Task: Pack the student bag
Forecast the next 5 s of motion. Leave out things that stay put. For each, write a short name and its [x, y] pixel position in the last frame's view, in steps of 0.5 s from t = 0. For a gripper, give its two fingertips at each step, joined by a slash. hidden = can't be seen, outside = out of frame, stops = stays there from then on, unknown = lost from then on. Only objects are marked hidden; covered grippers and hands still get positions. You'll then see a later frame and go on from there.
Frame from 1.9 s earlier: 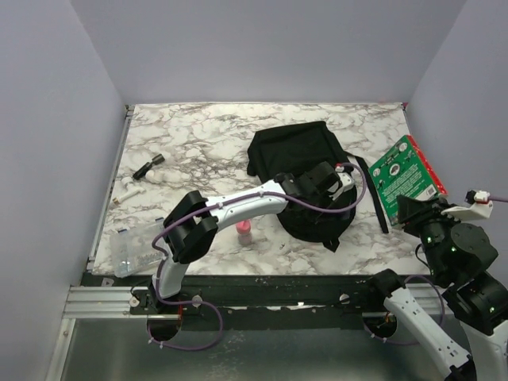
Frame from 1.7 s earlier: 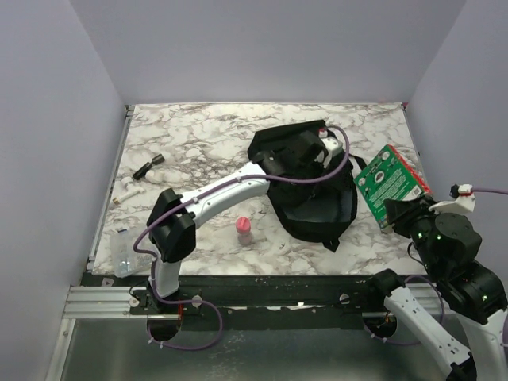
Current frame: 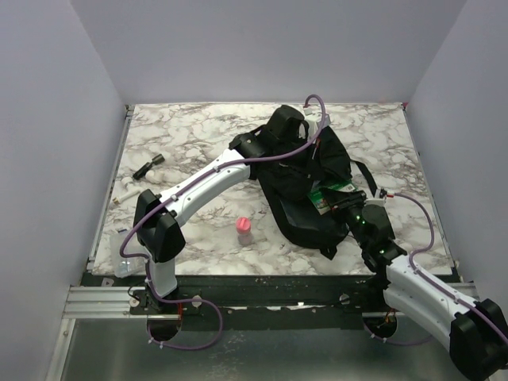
black backpack: [306, 183] [305, 186] [305, 186] [303, 185] [302, 185] [298, 187] [298, 188] [298, 187] [296, 183] [294, 179] [293, 175]
green and red book: [325, 190] [311, 187] [308, 188] hidden hidden [299, 171] [299, 172] [299, 171] [295, 167] [292, 164] [290, 160]
robot's left gripper: [325, 178]/[325, 178] [324, 179]/[324, 179] [321, 182]/[321, 182] [316, 183]/[316, 183] [311, 177]/[311, 177] [295, 166]/[295, 166] [296, 170]/[296, 170] [296, 170]/[296, 170] [291, 154]/[291, 154] [285, 153]/[285, 153] [284, 154]/[284, 154]
robot's right gripper: [323, 188]/[323, 191] [312, 185]/[315, 192] [306, 193]/[316, 208] [295, 187]/[303, 196] [306, 194]/[319, 204] [328, 176]/[350, 188] [332, 183]/[348, 190] [334, 191]/[341, 195] [326, 183]/[336, 188] [325, 175]/[335, 179] [332, 163]/[335, 163]

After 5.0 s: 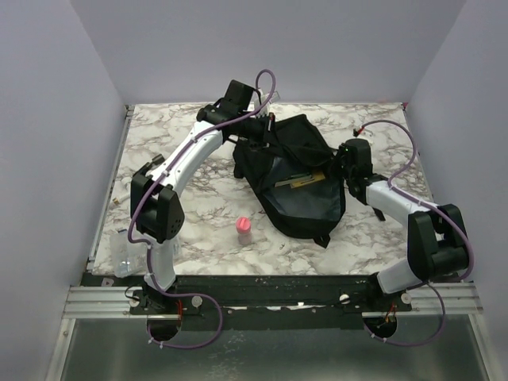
robot's left gripper: [284, 154]/[284, 154] [262, 172]/[277, 172] [246, 187]/[260, 179] [262, 175]/[265, 173] [276, 132]/[276, 132] [266, 149]/[276, 145] [237, 189]/[254, 185] [244, 200]/[251, 197] [250, 161]/[261, 156] [285, 185]/[296, 188] [306, 209]/[312, 210]
robot's right gripper: [332, 163]/[335, 164] [335, 166]/[335, 166] [340, 177]/[340, 177] [338, 179]/[338, 179] [323, 201]/[323, 201] [315, 199]/[317, 200] [324, 185]/[339, 192] [322, 191]/[336, 198] [318, 190]/[328, 200] [317, 195]/[319, 197] [319, 193]/[319, 195]

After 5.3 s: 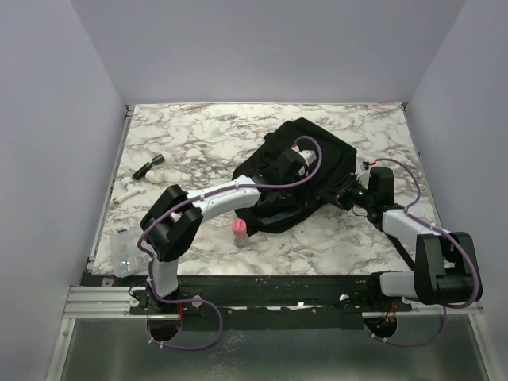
black backpack: [292, 175] [292, 175] [292, 175] [294, 174] [300, 166] [300, 166] [302, 166] [303, 166] [305, 162] [307, 157] [307, 158]
robot's left gripper: [310, 204]/[315, 205] [303, 205]/[311, 207] [312, 206]/[312, 206] [304, 212]/[304, 212] [310, 212]/[310, 212] [316, 214]/[316, 214] [318, 216]/[318, 216] [308, 216]/[308, 216] [297, 204]/[297, 204] [316, 210]/[316, 210] [315, 217]/[315, 217]
robot's right gripper: [319, 194]/[319, 195] [319, 194]/[319, 195] [319, 194]/[319, 195] [321, 191]/[322, 192] [330, 177]/[339, 184] [317, 202]/[322, 210] [317, 197]/[321, 205] [319, 200]/[319, 200] [334, 178]/[334, 178] [329, 185]/[338, 193] [317, 193]/[323, 202]

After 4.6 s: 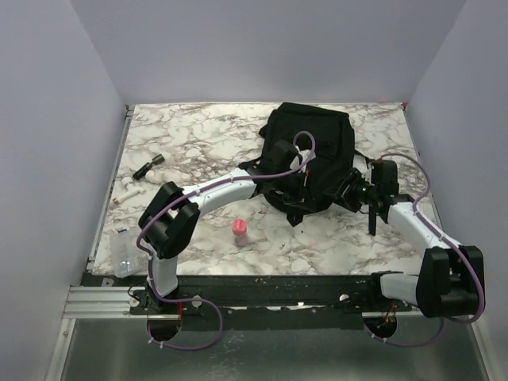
black backpack: [307, 157] [307, 158] [306, 159] [306, 159] [306, 159] [306, 159] [307, 154] [308, 148] stops
robot's left gripper: [317, 210]/[317, 210] [313, 219]/[313, 219] [300, 218]/[313, 219] [309, 206]/[320, 206] [311, 209]/[312, 209] [310, 210]/[313, 210] [304, 210]/[304, 210] [282, 204]/[282, 204] [294, 197]/[305, 197] [292, 200]/[309, 186] [291, 189]/[295, 184]
robot's right gripper: [325, 192]/[334, 201] [316, 194]/[321, 202] [317, 194]/[319, 199] [317, 194]/[319, 198] [317, 193]/[320, 198] [318, 192]/[320, 196] [322, 193]/[322, 193] [332, 178]/[332, 178] [323, 180]/[333, 187] [316, 191]/[323, 193] [319, 191]/[319, 191]

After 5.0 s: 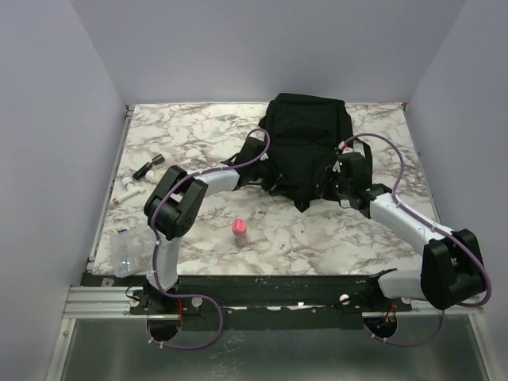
robot's left gripper: [291, 189]/[295, 184] [279, 186]/[279, 186] [275, 192]/[287, 187] [295, 190]/[309, 189] [306, 180]/[320, 184] [311, 190]/[317, 192] [312, 192]/[315, 193] [311, 194]/[313, 194] [312, 194]/[312, 194] [315, 197]/[315, 197] [309, 195]/[309, 195]
robot's right gripper: [319, 191]/[319, 191] [324, 188]/[324, 188] [295, 192]/[300, 194] [330, 174]/[337, 181] [325, 183]/[330, 191] [323, 180]/[328, 188] [323, 181]/[327, 190] [323, 179]/[328, 190] [321, 182]/[327, 194] [316, 186]/[319, 196] [316, 189]/[316, 189]

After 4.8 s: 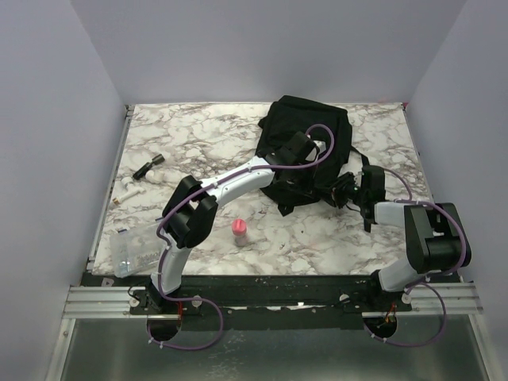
black backpack: [303, 150] [303, 150] [303, 151] [307, 157] [313, 161] [311, 157] [310, 160] [309, 161] stops
robot's left gripper: [314, 196]/[314, 196] [282, 194]/[282, 194] [303, 197]/[303, 197] [321, 203]/[321, 203] [303, 197]/[303, 197] [286, 200]/[287, 200] [293, 197]/[304, 194] [297, 186]/[306, 183] [294, 197]/[304, 196] [288, 209]/[298, 209] [282, 210]/[298, 203]
robot's right gripper: [315, 187]/[316, 192] [320, 187]/[320, 187] [311, 168]/[319, 174] [319, 190]/[326, 201] [329, 198]/[329, 198] [330, 188]/[330, 188] [318, 207]/[323, 214] [321, 197]/[325, 205] [322, 220]/[324, 223] [328, 194]/[336, 200] [317, 193]/[328, 196]

